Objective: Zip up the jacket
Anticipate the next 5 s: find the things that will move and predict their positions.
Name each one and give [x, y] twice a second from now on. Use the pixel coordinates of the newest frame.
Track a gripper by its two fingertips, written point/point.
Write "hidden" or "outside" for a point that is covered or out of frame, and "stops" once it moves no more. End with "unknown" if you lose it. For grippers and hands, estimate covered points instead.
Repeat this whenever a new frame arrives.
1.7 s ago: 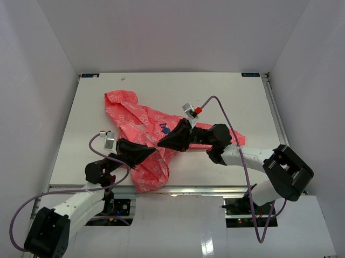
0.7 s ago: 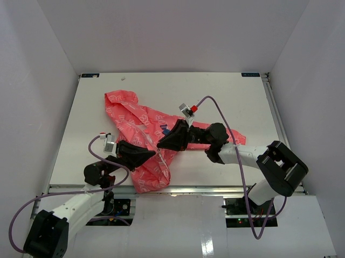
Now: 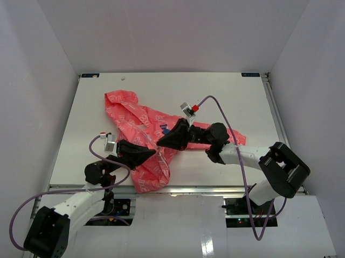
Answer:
robot's left gripper: [155, 149]/[155, 150] [154, 149]/[155, 150] [154, 147]/[154, 148] [155, 145]/[155, 146] [154, 138]/[155, 139] [156, 139]/[156, 140] [157, 143]/[158, 144] [159, 140]/[160, 142] [160, 136]/[161, 138] [161, 138]/[162, 139] [162, 143]/[163, 144]
robot's right gripper: [156, 142]/[156, 142] [155, 143]/[155, 143] [156, 141]/[156, 141] [156, 139]/[156, 139] [158, 136]/[158, 135] [158, 136]/[158, 136] [158, 136]/[158, 136] [158, 133]/[158, 133] [158, 129]/[158, 129] [160, 133]/[161, 130] [165, 130]/[174, 118]

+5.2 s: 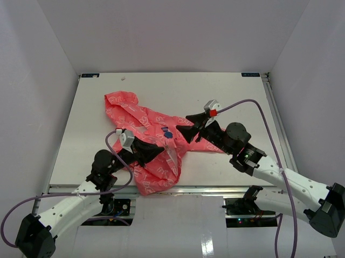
robot's left gripper: [163, 146]/[164, 147] [167, 149]/[168, 150] [169, 153]/[169, 154] stops
robot's right gripper: [176, 126]/[185, 117] [166, 138]/[174, 119] [175, 165]/[177, 148] [176, 165]/[177, 152] [176, 166]/[177, 154] [174, 166]/[175, 155] [172, 163]/[173, 154] [174, 164]/[175, 154] [174, 161]/[176, 152] [173, 158]/[175, 150] [174, 156]/[175, 153]

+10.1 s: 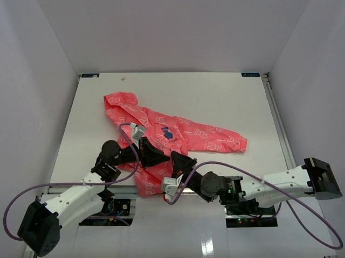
robot's left gripper: [170, 157]/[170, 158] [171, 158]/[171, 159] [172, 158]/[172, 159] [173, 163]/[173, 164] stops
robot's right gripper: [171, 152]/[171, 152] [170, 149]/[170, 149] [170, 147]/[170, 147] [169, 141]/[169, 141] [169, 137]/[172, 132] [175, 169]/[179, 154] [179, 176]/[182, 162] [178, 173]/[179, 162] [177, 167]/[178, 161] [177, 165]/[178, 164] [178, 166]/[178, 166]

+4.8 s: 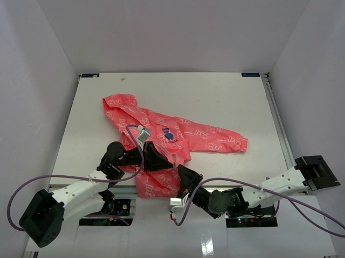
robot's right gripper: [178, 166]/[178, 166] [176, 172]/[178, 163] [174, 171]/[175, 166] [173, 168]/[173, 167] [174, 166]/[174, 166] [174, 163]/[174, 163] [173, 164]/[174, 162] [174, 164]/[174, 162] [174, 164]/[174, 162] [175, 160]/[175, 160] [175, 159]/[175, 158]

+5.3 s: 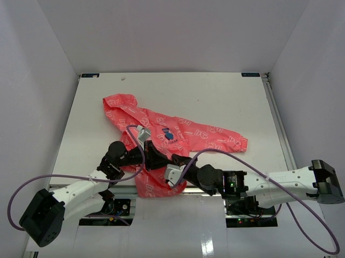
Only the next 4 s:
pink patterned jacket: [161, 142] [161, 142] [162, 141] [164, 134] [170, 121] [175, 109] [178, 106] stops
robot's left gripper: [173, 162]/[173, 163] [174, 162]/[174, 163] [171, 162]/[171, 163] [168, 160]/[168, 161] [167, 157]/[168, 158] [168, 145]/[169, 145] [167, 143]/[179, 147] [155, 117]/[169, 123] [149, 129]/[163, 137]
robot's right gripper: [172, 154]/[172, 154] [170, 145]/[170, 145] [163, 125]/[163, 125] [160, 101]/[160, 100] [172, 74]/[172, 74] [176, 57]/[176, 57] [178, 65]/[190, 53] [172, 91]/[189, 81] [192, 129]/[210, 124]

